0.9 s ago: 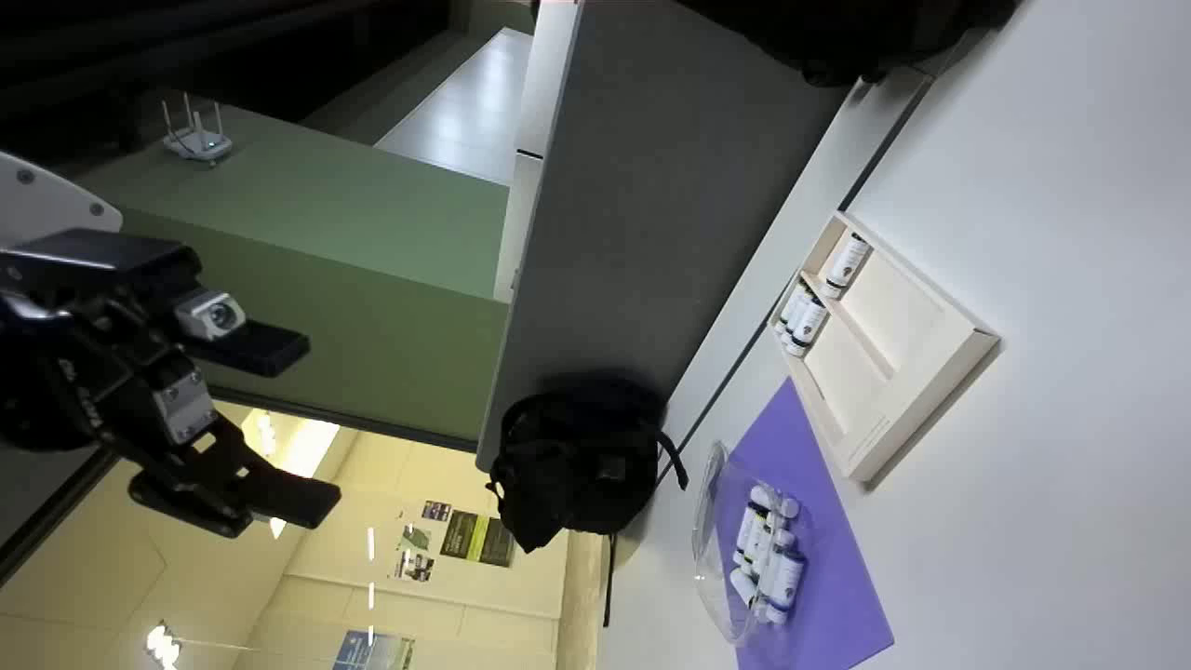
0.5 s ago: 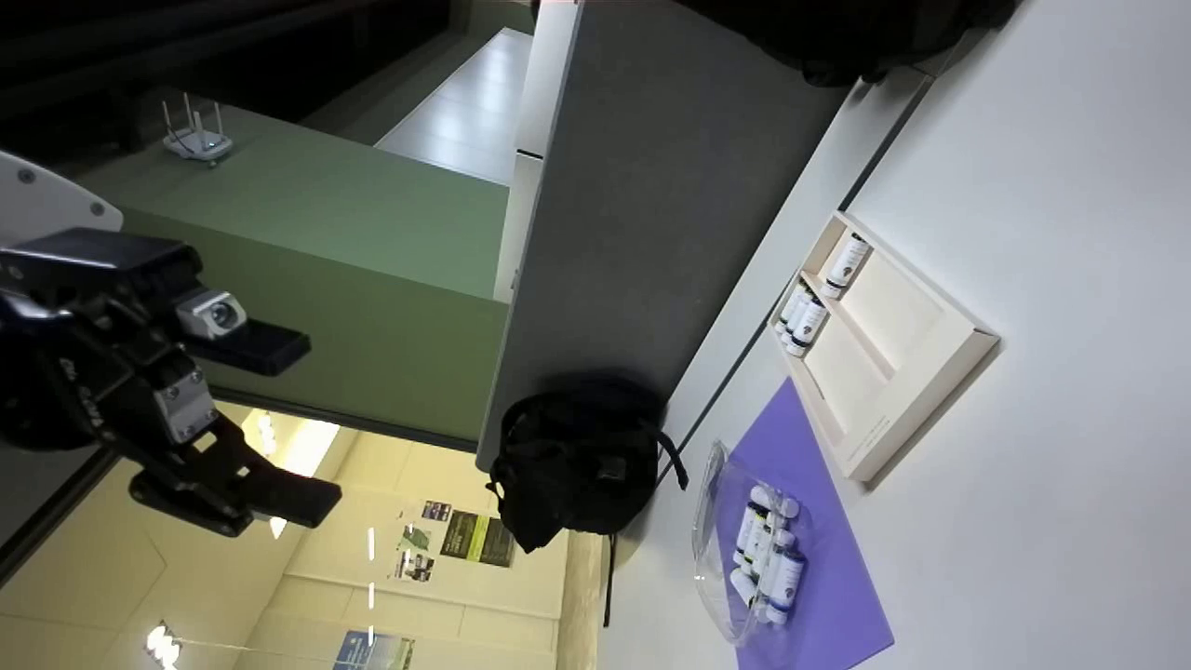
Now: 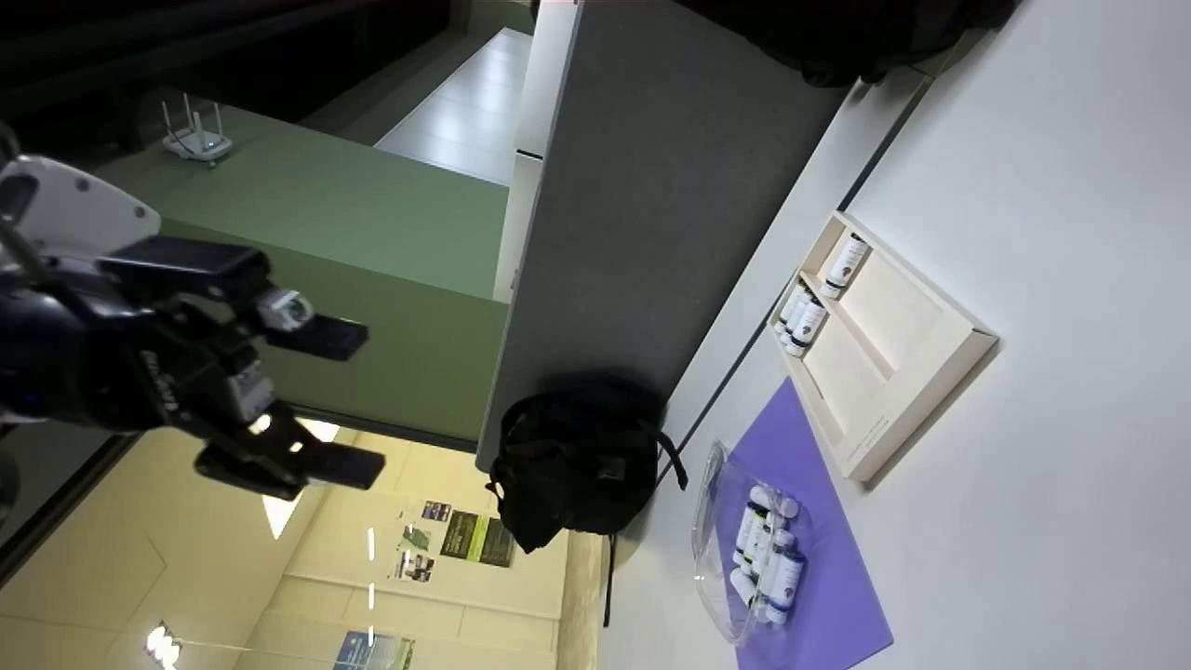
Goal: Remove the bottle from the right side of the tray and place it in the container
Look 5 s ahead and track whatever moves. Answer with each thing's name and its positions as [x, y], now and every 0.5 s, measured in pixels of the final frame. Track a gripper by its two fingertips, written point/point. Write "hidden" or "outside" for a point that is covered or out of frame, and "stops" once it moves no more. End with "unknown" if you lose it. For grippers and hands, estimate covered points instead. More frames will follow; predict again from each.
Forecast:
small white bottle: [847, 264] [847, 264] [847, 264] [847, 264] [847, 264] [847, 264] [847, 264] [846, 264] [845, 264] [839, 265] [808, 268]
gripper: [356, 338]/[374, 463] [557, 399]/[541, 445] [642, 338]/[619, 361] [668, 284]/[645, 306] [674, 264]/[647, 282] [760, 183]/[712, 188] [807, 235]/[762, 225] [811, 280]/[775, 266] [851, 271]/[814, 251] [865, 270]/[842, 257] [824, 274]/[810, 269]

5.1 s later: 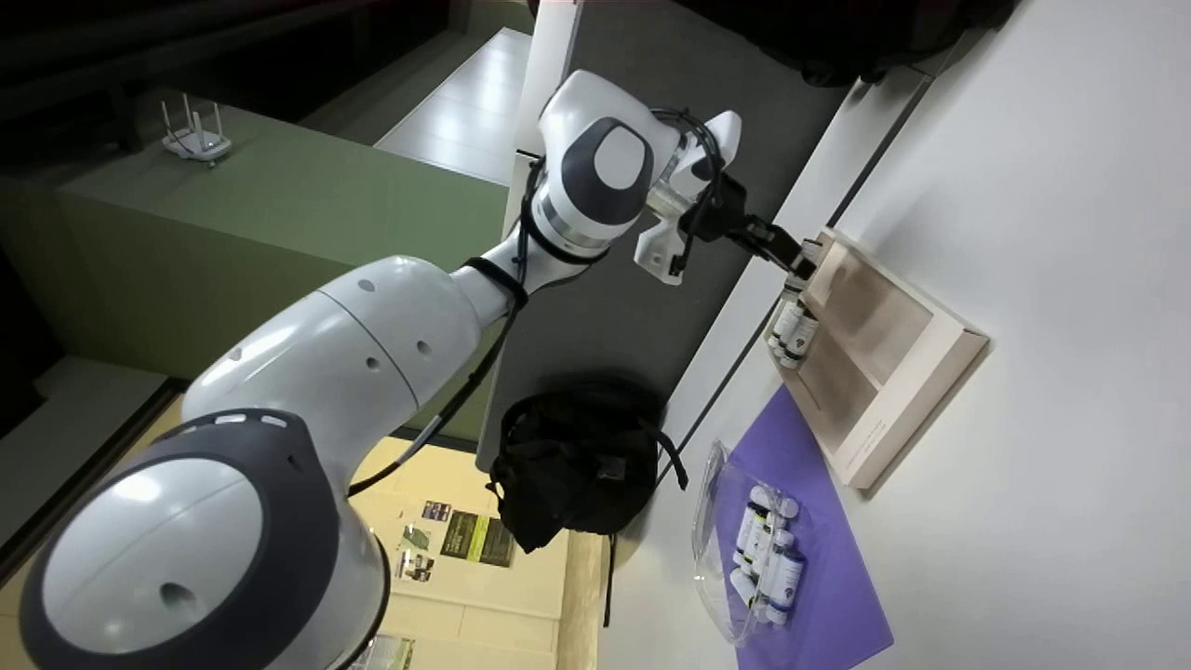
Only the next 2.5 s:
small white bottle: [804, 268] [735, 324] [733, 447] [715, 470] [681, 481] [680, 523]
clear plastic container: [752, 545] [751, 547] [748, 557] [750, 589] stops
pile of small white bottles: [769, 555] [768, 556] [767, 566] [768, 600] stops
gripper: [814, 273]/[799, 268] [741, 325]/[729, 325] [742, 444]/[733, 446] [723, 473]/[717, 478] [684, 472]/[679, 478] [685, 519]/[680, 528]

